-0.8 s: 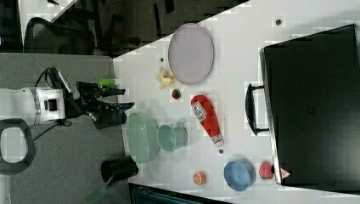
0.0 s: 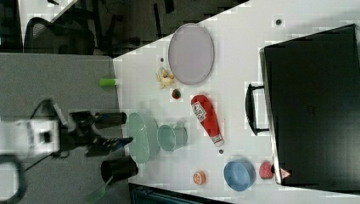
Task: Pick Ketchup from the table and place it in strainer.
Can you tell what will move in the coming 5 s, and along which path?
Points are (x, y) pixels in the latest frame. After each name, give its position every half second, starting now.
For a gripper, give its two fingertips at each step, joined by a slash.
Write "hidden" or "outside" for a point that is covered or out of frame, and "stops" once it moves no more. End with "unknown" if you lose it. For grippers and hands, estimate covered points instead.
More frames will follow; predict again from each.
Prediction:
red ketchup bottle: (206, 118) (206, 118) (206, 118) (202, 118) (194, 117) (186, 117) (162, 119) (128, 125) (118, 140) (126, 141) (138, 139)
black robot gripper: (133, 139)/(124, 141) (179, 119)/(169, 120) (190, 109)/(181, 109) (194, 107)/(186, 107) (194, 110)/(185, 110) (194, 114)/(184, 113) (174, 117)/(164, 116) (140, 121)/(130, 121) (129, 138)/(120, 138) (132, 142)/(122, 143) (137, 143)/(127, 145)

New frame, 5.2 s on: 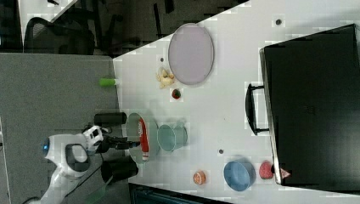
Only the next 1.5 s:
black robot gripper: (140, 144)/(128, 146) (132, 129)/(120, 134) (149, 133)/(136, 109) (140, 148)/(129, 121)

